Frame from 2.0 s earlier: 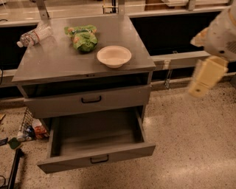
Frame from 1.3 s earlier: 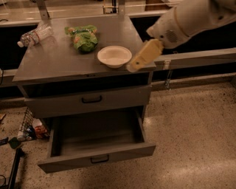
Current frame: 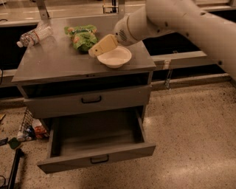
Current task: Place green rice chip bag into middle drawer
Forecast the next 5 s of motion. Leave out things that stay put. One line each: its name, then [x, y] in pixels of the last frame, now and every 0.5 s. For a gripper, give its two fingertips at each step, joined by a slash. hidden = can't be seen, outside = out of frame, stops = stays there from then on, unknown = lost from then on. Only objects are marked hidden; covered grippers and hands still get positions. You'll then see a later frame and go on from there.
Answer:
green rice chip bag: [83, 38] [83, 38] [83, 38] [83, 38] [83, 38] [83, 37] [82, 37] [83, 36] [80, 38] [77, 38] [66, 47]
gripper: [91, 54]/[107, 38] [86, 49]/[100, 35] [81, 45]/[93, 31] [76, 42]/[87, 29] [74, 44]/[84, 31] [73, 45]/[81, 34] [75, 44]/[79, 37] [76, 43]/[80, 37] [73, 44]/[77, 37] [70, 44]/[74, 38] [60, 53]/[64, 46]

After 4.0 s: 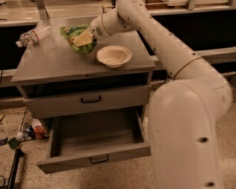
green rice chip bag: [80, 38] [77, 38] [66, 47] [51, 60] [48, 77] [51, 91] [55, 99] [63, 109] [73, 118] [79, 124] [85, 131]
gripper: [73, 44]/[77, 37] [70, 44]/[74, 38] [60, 53]/[64, 46] [47, 66]/[52, 59] [45, 84]/[50, 76] [48, 99]/[53, 92] [51, 107]/[55, 99] [59, 118]/[62, 110] [69, 130]/[72, 122] [75, 137]/[78, 129] [82, 144]/[85, 136]

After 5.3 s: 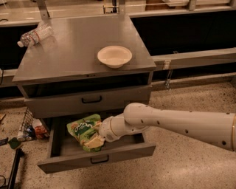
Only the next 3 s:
green rice chip bag: [87, 131] [90, 131] [94, 129] [96, 130] [97, 134] stops
gripper: [85, 145]/[88, 137] [89, 143]/[91, 136] [93, 140]/[95, 134] [92, 140]/[95, 132] [91, 141]/[96, 128] [92, 141]/[100, 123] [96, 133]/[101, 124]

